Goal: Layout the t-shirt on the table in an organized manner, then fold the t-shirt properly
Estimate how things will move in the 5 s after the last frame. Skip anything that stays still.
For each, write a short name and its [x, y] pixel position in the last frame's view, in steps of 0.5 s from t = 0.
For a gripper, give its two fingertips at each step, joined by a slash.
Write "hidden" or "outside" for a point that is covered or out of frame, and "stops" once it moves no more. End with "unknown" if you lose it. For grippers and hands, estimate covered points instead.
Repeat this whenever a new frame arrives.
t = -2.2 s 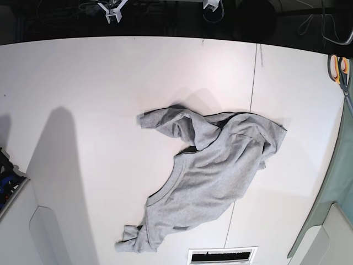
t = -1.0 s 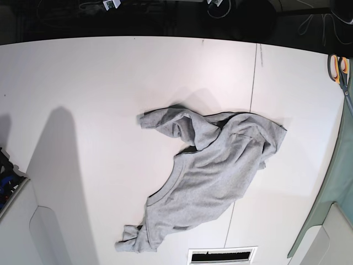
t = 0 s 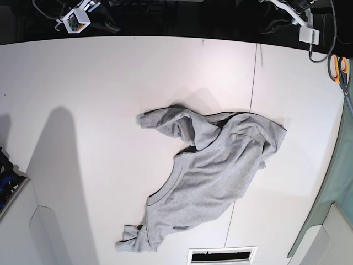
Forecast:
grey t-shirt: [205, 174] [205, 174] [205, 174] [205, 174] [205, 174] [205, 174] [205, 174] [205, 174] [197, 169] [180, 157] [151, 138]
robot's left gripper: [262, 35]/[260, 35] [294, 87]/[279, 80] [286, 129]/[272, 124] [290, 139]/[277, 137] [288, 140]/[275, 137] [281, 136]/[268, 134] [281, 135]/[268, 133] [281, 135]/[268, 133] [272, 137]/[259, 133] [271, 137]/[259, 132] [264, 137]/[252, 132]
robot's right gripper: [122, 23]/[122, 24] [129, 108]/[116, 113] [152, 172]/[136, 172] [178, 166]/[164, 164] [189, 162]/[175, 161] [192, 175]/[178, 177] [193, 161]/[179, 164] [189, 160]/[188, 160] [184, 158]/[183, 159] [141, 132]/[140, 132] [89, 133]/[88, 133]

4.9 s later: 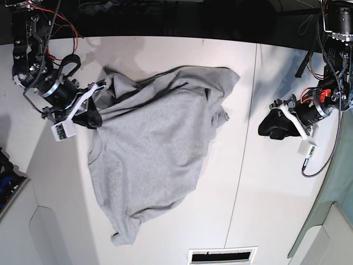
grey t-shirt: [155, 139] [133, 131] [133, 131] [133, 131] [142, 136] [159, 136] [159, 131] [160, 129] [160, 129] [160, 129] [158, 126]
robot's left gripper: [268, 137]/[255, 133] [225, 118]/[212, 110] [193, 99]/[181, 87] [189, 101]/[187, 100] [253, 131]/[251, 130] [295, 155]/[293, 154] [306, 162]/[294, 155] [276, 129]/[265, 121] [263, 118]/[246, 109] [268, 123]/[251, 118] [258, 125]/[257, 125]
robot's right gripper: [102, 128]/[101, 129] [72, 134]/[71, 134] [72, 133]/[71, 133] [73, 133]/[71, 133] [58, 136]/[56, 137] [50, 131]/[49, 131] [49, 117]/[39, 118] [55, 85]/[43, 85] [119, 66]/[105, 68] [164, 66]/[147, 70] [165, 75]/[164, 75]

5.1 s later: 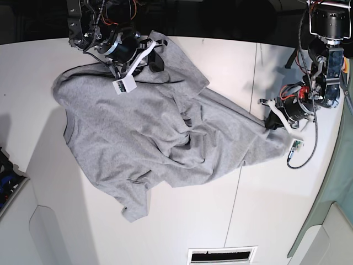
grey t-shirt: [158, 125] [160, 125] [165, 123] [171, 122] [174, 121] [174, 121] [173, 121] [171, 121] [166, 121] [163, 121] [162, 121]
robot's left gripper: [265, 129]/[264, 129] [300, 154]/[299, 154] [309, 152]/[309, 152] [309, 152]/[300, 147] [284, 132]/[277, 127] [286, 98]/[275, 92] [265, 98]/[250, 93] [276, 109]/[275, 108] [284, 117]/[279, 114] [254, 110]/[245, 104] [250, 108]/[242, 103]
robot's right gripper: [165, 72]/[165, 72] [136, 64]/[135, 64] [110, 55]/[109, 55] [99, 62]/[88, 67] [55, 123]/[44, 123] [59, 143]/[50, 140] [92, 134]/[85, 134] [63, 156]/[62, 156] [54, 163]/[46, 163] [62, 158]/[51, 157] [64, 160]/[53, 159]

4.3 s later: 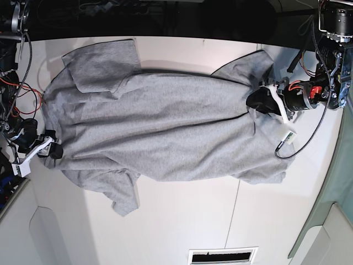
grey t-shirt: [163, 121] [162, 121] [162, 121] [162, 121] [162, 121] [162, 122] [162, 122] [158, 121] [155, 121] stops
robot's left gripper: [255, 108]/[245, 103] [242, 105]/[233, 100] [285, 130]/[276, 125] [291, 81]/[281, 77] [266, 73]/[257, 71] [241, 86]/[236, 85] [280, 91]/[278, 90] [259, 85]/[254, 80] [175, 75]/[162, 60] [195, 88]/[182, 75] [230, 77]/[217, 71]
robot's right gripper: [62, 159]/[51, 158] [64, 160]/[53, 159] [63, 159]/[52, 158] [64, 159]/[53, 158] [64, 160]/[53, 159] [66, 160]/[55, 158] [66, 159]/[55, 157] [68, 154]/[57, 152] [71, 148]/[60, 147] [77, 148]/[66, 146] [78, 148]/[67, 147]

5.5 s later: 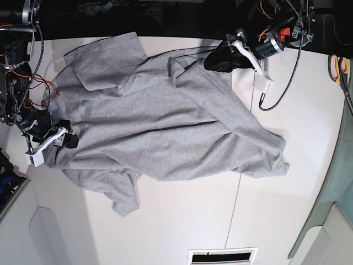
grey t-shirt: [153, 120] [153, 120] [154, 119] [159, 117] [164, 115] [168, 114] [168, 113] [169, 113] [169, 113] [164, 110] [158, 103]
robot's left gripper: [215, 68]/[203, 65] [209, 71]/[196, 68] [203, 77]/[198, 75] [216, 83]/[216, 83] [271, 81]/[270, 81] [314, 88]/[314, 88] [326, 85]/[318, 84] [327, 87]/[314, 87] [306, 73]/[292, 72] [311, 80]/[298, 82] [297, 86]/[285, 84]
robot's right gripper: [77, 148]/[66, 147] [77, 148]/[66, 147] [77, 148]/[66, 147] [77, 148]/[66, 146] [78, 148]/[67, 147] [77, 148]/[66, 147] [45, 154]/[36, 149] [40, 104]/[32, 99] [70, 99]/[62, 95] [45, 98]/[45, 98] [26, 110]/[19, 106]

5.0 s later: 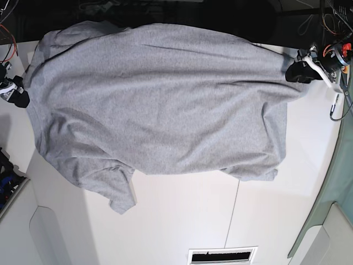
grey t-shirt: [158, 103] [158, 104] [158, 104] [158, 105] [153, 105] [149, 102] [146, 97] [146, 96] [146, 97] [152, 103] [158, 113]
robot's left gripper: [297, 86]/[285, 84] [304, 136]/[291, 135] [296, 163]/[283, 166] [272, 165]/[266, 166] [277, 187]/[276, 187] [267, 120]/[266, 120] [285, 157]/[276, 156] [271, 138]/[261, 137] [253, 135]/[252, 134] [265, 199]/[264, 199] [274, 211]/[262, 209]
robot's right gripper: [26, 110]/[19, 106] [16, 170]/[7, 165] [45, 150]/[37, 146] [60, 154]/[59, 154] [27, 168]/[26, 167] [28, 118]/[27, 117] [22, 144]/[13, 138] [37, 165]/[26, 160] [53, 157]/[53, 157] [47, 173]/[47, 173] [51, 178]/[40, 176]

